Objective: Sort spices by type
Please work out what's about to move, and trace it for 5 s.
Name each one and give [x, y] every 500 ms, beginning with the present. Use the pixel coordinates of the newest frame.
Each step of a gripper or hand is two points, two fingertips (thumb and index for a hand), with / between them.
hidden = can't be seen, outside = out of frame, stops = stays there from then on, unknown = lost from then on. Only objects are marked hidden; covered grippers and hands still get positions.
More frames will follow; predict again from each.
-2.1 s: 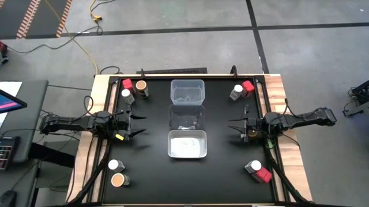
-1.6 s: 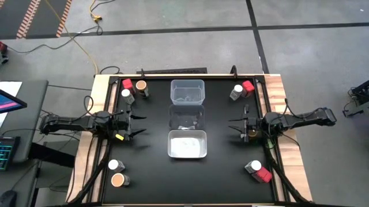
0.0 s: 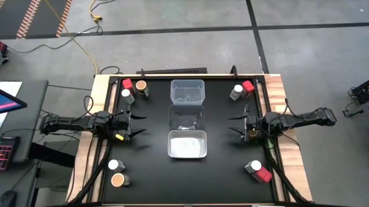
robot's right gripper: [228, 127]/[228, 118] [228, 125]/[229, 112] [232, 114]/[234, 100] [235, 110]/[234, 101] [232, 97]/[238, 88] [240, 87]/[250, 82] [244, 107]/[254, 98] [247, 124]/[252, 111] [249, 137]/[251, 123] [250, 139]/[252, 125] [251, 139]/[252, 127]

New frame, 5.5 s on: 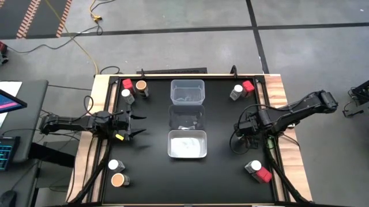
spice jar with tan lid: [248, 134] [245, 133] [242, 133] [242, 133] [235, 121] [223, 101] [208, 84] [199, 80] [196, 85] stops
hand on the right: outside outside outside outside outside outside outside [219, 206]/[225, 195] [214, 205]/[219, 195] stops
robot's right gripper: [246, 140]/[247, 129] [244, 140]/[245, 129] [243, 135]/[246, 124] [243, 135]/[246, 124] [237, 126]/[241, 116] [223, 107]/[226, 97] [208, 87]/[213, 78] [199, 84]/[204, 75] [196, 89]/[199, 82] stops

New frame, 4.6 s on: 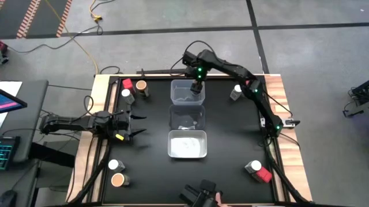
robot's left gripper: [147, 120]/[147, 131] [147, 120]/[147, 131] [147, 120]/[147, 131] [147, 120]/[147, 131] [147, 120]/[147, 131] [147, 120]/[147, 131] [147, 120]/[147, 131] [147, 118]/[147, 127] [145, 118]/[146, 127] [153, 115]/[156, 124] [154, 118]/[159, 124]
robot's right gripper: [196, 89]/[200, 81] [196, 90]/[199, 82] [196, 91]/[199, 82] [196, 92]/[199, 82] [195, 91]/[199, 80] [196, 77]/[203, 67] [198, 99]/[205, 87] [218, 124]/[226, 112] [219, 128]/[225, 115] [227, 128]/[232, 115] [227, 121]/[232, 108]

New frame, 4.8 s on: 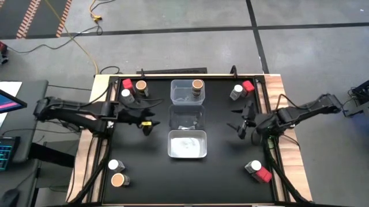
spice jar with white lid: [116, 166] [116, 166] [116, 166] [116, 166] [116, 166] [116, 166] [116, 166] [116, 166] [116, 166] [121, 160] [127, 151]
robot's left gripper: [156, 115]/[160, 123] [140, 128]/[149, 130] [133, 141]/[143, 141] [129, 149]/[137, 153] [118, 154]/[125, 161] [114, 158]/[119, 166] [114, 160]/[119, 168] [114, 162]/[119, 170] [115, 162]/[118, 168] [115, 158]/[118, 164] [127, 146]/[131, 152]

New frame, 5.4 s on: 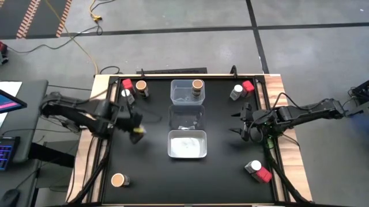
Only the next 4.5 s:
spice jar with white lid: [138, 132] [160, 105] [168, 110] [175, 115] [179, 117] stops
robot's left gripper: [137, 126]/[141, 132] [162, 97]/[163, 104] [176, 104]/[176, 111] [178, 111]/[178, 118] stops

